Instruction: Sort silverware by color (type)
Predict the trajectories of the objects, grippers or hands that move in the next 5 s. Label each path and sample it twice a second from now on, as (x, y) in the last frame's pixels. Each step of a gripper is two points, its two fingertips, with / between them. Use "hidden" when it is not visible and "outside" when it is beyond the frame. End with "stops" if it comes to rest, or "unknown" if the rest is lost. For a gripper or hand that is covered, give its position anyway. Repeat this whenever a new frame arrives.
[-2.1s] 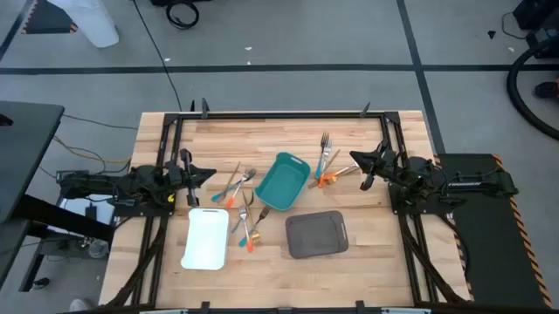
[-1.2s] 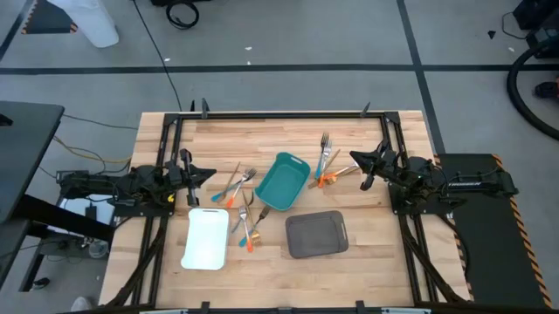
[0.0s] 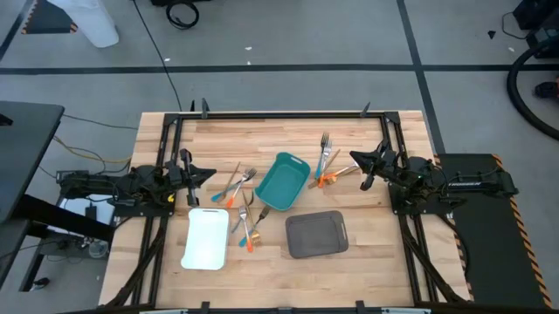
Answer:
robot's left gripper: (216, 171)/(216, 171) (216, 171)/(216, 171) (212, 166)/(212, 166) (197, 155)/(197, 155) (217, 156)/(217, 156) (226, 154)/(227, 159) (227, 156)/(229, 162) stops
robot's right gripper: (350, 152)/(350, 152) (350, 152)/(350, 152) (351, 150)/(351, 150) (356, 143)/(356, 143) (342, 151)/(343, 151) (333, 167)/(333, 166) (344, 174)/(345, 172) (352, 179)/(352, 176) (351, 176)/(351, 171) (352, 177)/(351, 170) (352, 180)/(352, 179)

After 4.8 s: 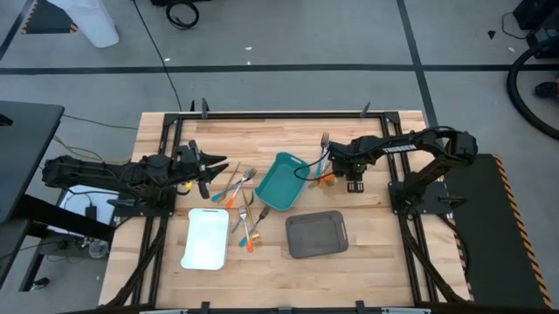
gold fork: (345, 173) (346, 174) (339, 195) (333, 215) (327, 235) (330, 236) (333, 237) (333, 236) (331, 234) (328, 234) (323, 235)
robot's right gripper: (351, 179)/(351, 175) (351, 186)/(351, 185) (342, 183)/(343, 182) (323, 201)/(323, 200) (314, 235)/(314, 234) (322, 234)/(322, 232) (326, 234)/(327, 233) (333, 238)/(333, 237) (331, 235)/(331, 234) (324, 236)/(324, 235) (323, 237)/(324, 236)

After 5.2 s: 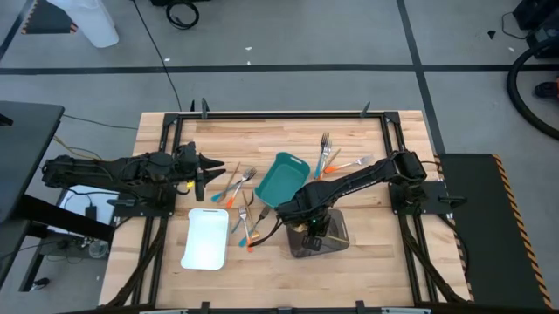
robot's right gripper: (322, 237)/(322, 236) (319, 236)/(319, 235) (317, 237)/(318, 233) (321, 238)/(323, 233) (327, 215)/(327, 209) (325, 192)/(326, 186) (330, 179)/(331, 173) (343, 169)/(344, 165) (346, 164)/(347, 159) (350, 168)/(351, 163) (350, 169)/(351, 168)

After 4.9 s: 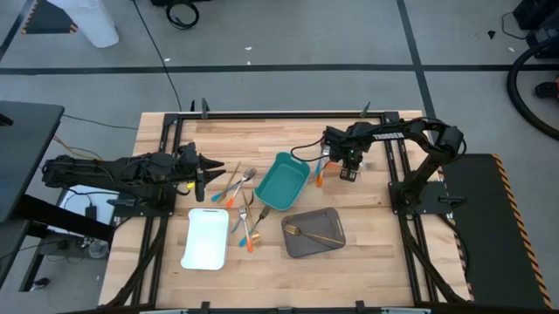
orange-handled fork: (351, 165) (355, 168) (359, 170) (355, 168) (336, 166) (303, 168) (283, 175) (283, 178) (281, 181) (284, 184) (280, 181)
gold fork: (328, 165) (336, 160) (342, 159) stops
robot's right gripper: (350, 169)/(351, 166) (353, 172)/(353, 172) (359, 171)/(359, 171) (357, 175)/(357, 175) (333, 155)/(333, 155) (304, 159)/(303, 158) (283, 175)/(282, 174) (286, 178)/(285, 177) (284, 180)/(283, 179) (287, 184)/(287, 183) (289, 186)/(287, 181)

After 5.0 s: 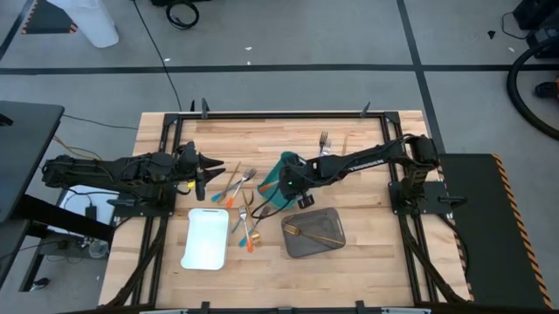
orange-handled fork: (324, 163) (324, 163) (324, 163) (324, 163) (324, 163) (324, 163) (324, 163) (326, 163) (331, 165) (335, 166) (337, 165)
robot's right gripper: (289, 186)/(287, 181) (291, 168)/(289, 163) (319, 155)/(320, 149) (330, 153)/(334, 149) (325, 154)/(332, 149) (323, 157)/(330, 153) (323, 157)/(331, 153) (324, 160)/(332, 155) (329, 161)/(334, 158) (334, 164)/(339, 161) (334, 166)/(339, 164)

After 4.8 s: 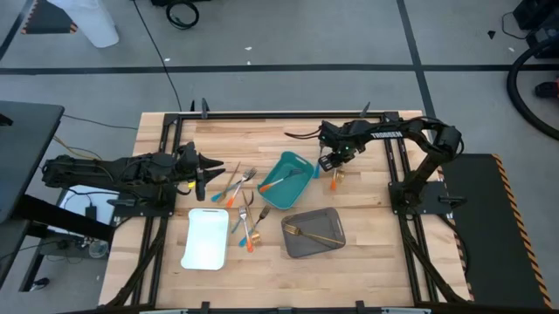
orange-handled fork: (336, 166) (337, 165) (327, 159) (317, 153) (307, 147) (292, 145) (285, 142) (289, 140) (289, 142) (288, 146) (288, 150)
gold fork: (342, 159) (344, 160) (348, 160) (352, 160) stops
robot's left gripper: (224, 163)/(226, 169) (224, 163)/(226, 169) (224, 163)/(226, 169) (224, 163)/(226, 169) (232, 164)/(234, 170) (248, 173)/(250, 179) (265, 164)/(269, 172) (281, 147)/(287, 158) (285, 145)/(290, 152) (287, 149)/(287, 150) (283, 162)/(283, 162)
robot's right gripper: (334, 165)/(339, 162) (335, 165)/(337, 164) (328, 153)/(328, 153) (314, 143)/(315, 142) (296, 137)/(296, 136) (286, 142)/(286, 141) (282, 138)/(282, 137) (288, 137)/(288, 136) (288, 138)/(288, 137) (286, 144)/(287, 139) (298, 145)/(301, 135)

